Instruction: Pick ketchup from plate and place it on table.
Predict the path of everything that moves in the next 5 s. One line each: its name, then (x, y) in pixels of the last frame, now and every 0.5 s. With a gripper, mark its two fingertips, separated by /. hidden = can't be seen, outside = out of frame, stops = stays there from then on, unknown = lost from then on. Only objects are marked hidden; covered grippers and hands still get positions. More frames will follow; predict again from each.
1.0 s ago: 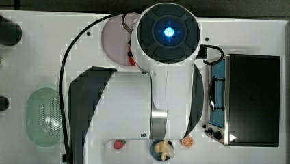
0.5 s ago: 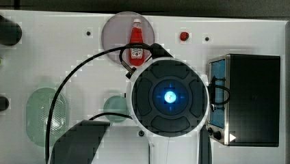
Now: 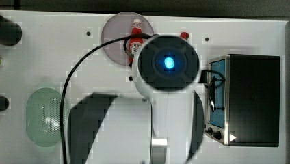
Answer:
red ketchup bottle: (137, 43) (137, 43) hidden (137, 43) hidden hidden hidden hidden hidden hidden (163, 92)
gripper: (164, 95)/(141, 73) (157, 77)/(137, 61) (155, 68)/(134, 59) (155, 55)/(134, 50) (150, 51)/(131, 48) (149, 49)/(131, 47) (146, 45)/(132, 44) (144, 45)/(131, 43) (146, 49)/(132, 47) (164, 57)/(146, 52) (168, 82)/(153, 77)

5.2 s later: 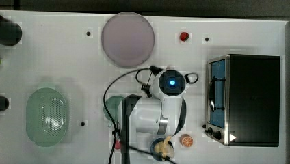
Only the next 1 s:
red ketchup bottle: (163, 92) hidden (157, 90)
gripper: (164, 97)/(151, 92) (159, 105)/(147, 101) (163, 92)/(145, 86)

